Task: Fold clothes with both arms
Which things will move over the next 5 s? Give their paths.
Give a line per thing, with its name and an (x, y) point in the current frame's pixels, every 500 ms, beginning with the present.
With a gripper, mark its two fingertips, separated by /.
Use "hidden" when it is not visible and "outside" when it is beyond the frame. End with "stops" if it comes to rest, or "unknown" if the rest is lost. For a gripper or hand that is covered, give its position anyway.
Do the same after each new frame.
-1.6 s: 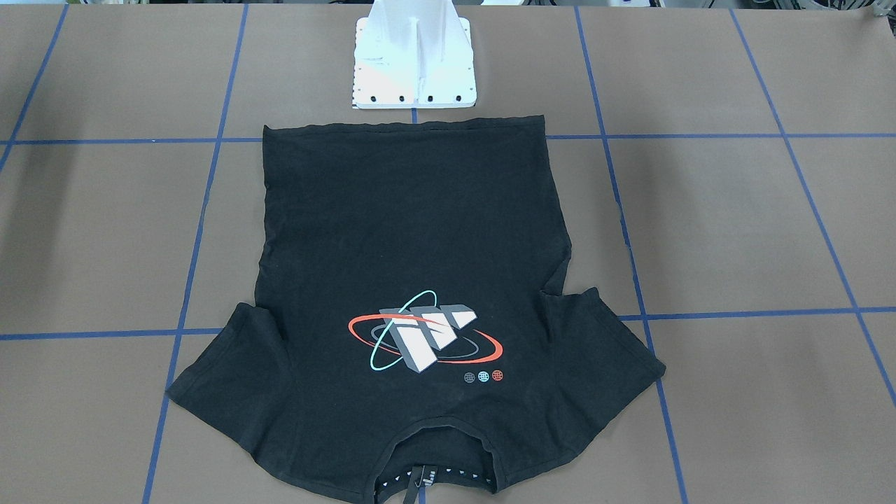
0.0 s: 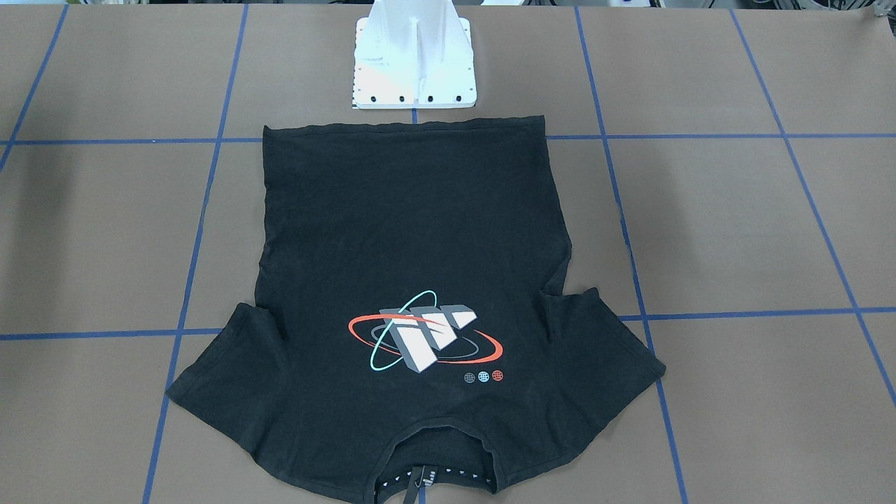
robot's right gripper: outside outside (44, 350)/outside (168, 379)/(107, 391) (194, 390)/(136, 403) (194, 390)/(143, 401) (193, 389)/(150, 398) (194, 387)/(159, 394) (192, 386)/(161, 393) (178, 391)/(177, 391) (177, 398)/(176, 398)

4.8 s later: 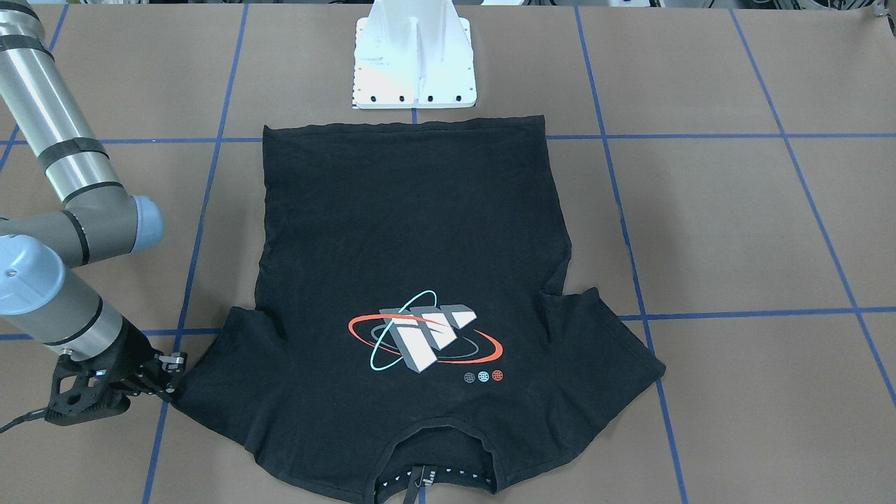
robot's right gripper: (176, 395)/(175, 396) (214, 391)/(213, 391) (322, 370)/(321, 371) (344, 394)/(343, 394) (370, 397)/(370, 397) (401, 388)/(373, 393) (384, 403)/(324, 415) (299, 392)/(242, 408) (302, 372)/(250, 388) (300, 370)/(262, 381) (289, 373)/(284, 374)

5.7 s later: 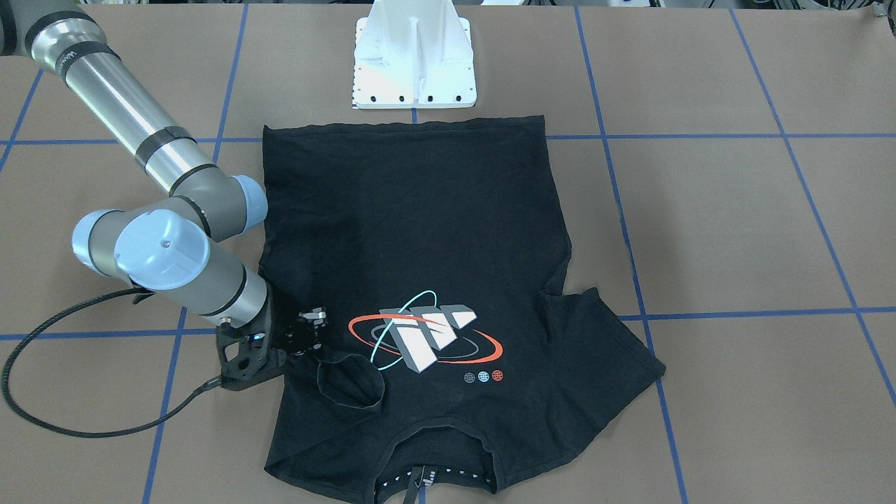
robot's left gripper: outside outside outside outside/(876, 330) (807, 367)/(756, 351) (720, 380)/(673, 366) (677, 374)/(634, 361) (673, 373)/(634, 363) stops
robot's right gripper: (321, 351)/(319, 351) (362, 314)/(358, 316) (380, 299)/(341, 319) (348, 326)/(298, 348) (321, 348)/(266, 367) stops

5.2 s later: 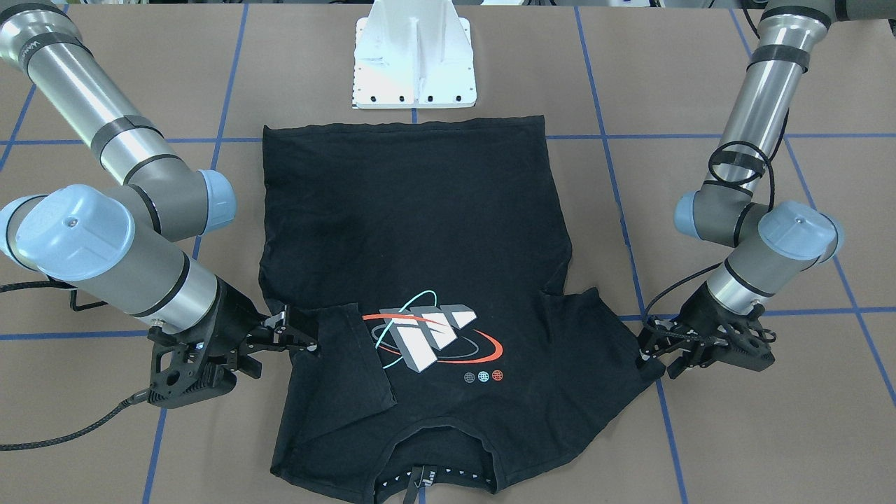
robot's left gripper: (667, 375)/(637, 367) (665, 374)/(639, 368) (664, 374)/(638, 367) (661, 372)/(635, 365) (657, 371)/(636, 366) (645, 370)/(644, 369) (617, 371)/(616, 371) (536, 350)/(535, 350) (492, 346)/(492, 346) (480, 364)/(479, 364) (478, 372)/(478, 373)

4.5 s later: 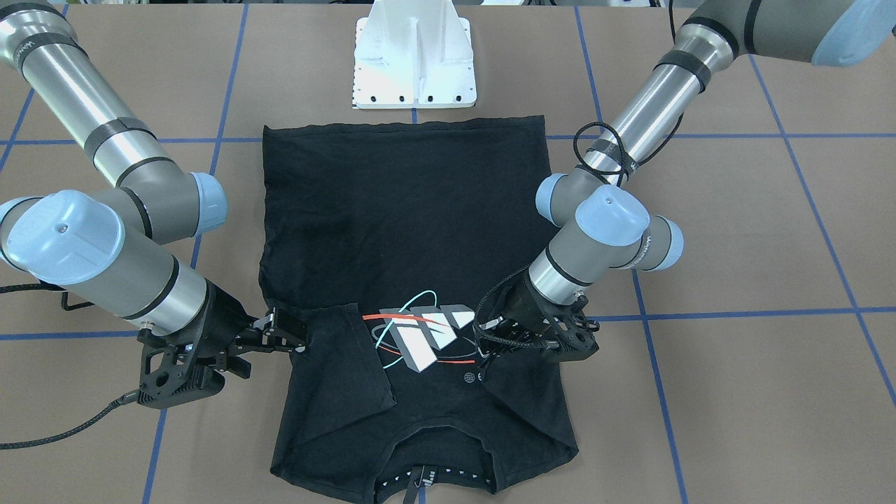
robot's left gripper: (479, 365)/(479, 365) (478, 373)/(477, 373) (471, 376)/(470, 377) (469, 386)/(468, 386) (476, 386)/(456, 387) (485, 373)/(441, 372) (542, 321)/(502, 318) (618, 243)/(586, 236) (627, 210)/(596, 204) (614, 201)/(582, 193) (610, 201)/(578, 192)
robot's right gripper: (306, 356)/(252, 371) (303, 356)/(249, 371) (302, 356)/(248, 371) (301, 357)/(247, 371) (301, 357)/(247, 371) (298, 356)/(244, 370) (271, 317)/(222, 331) (234, 264)/(190, 272) (263, 197)/(223, 202) (297, 142)/(258, 149) (286, 131)/(248, 137)

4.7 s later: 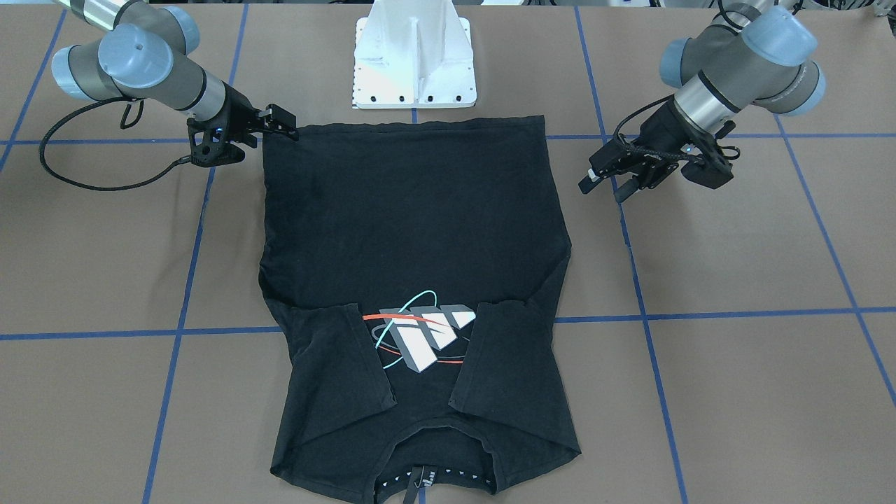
robot's right gripper: (295, 136)/(257, 143) (286, 129)/(248, 135) (290, 128)/(253, 134) (286, 131)/(258, 135) (285, 131)/(259, 135) (285, 131)/(260, 134) (284, 130)/(261, 134) (275, 132)/(266, 133) stops

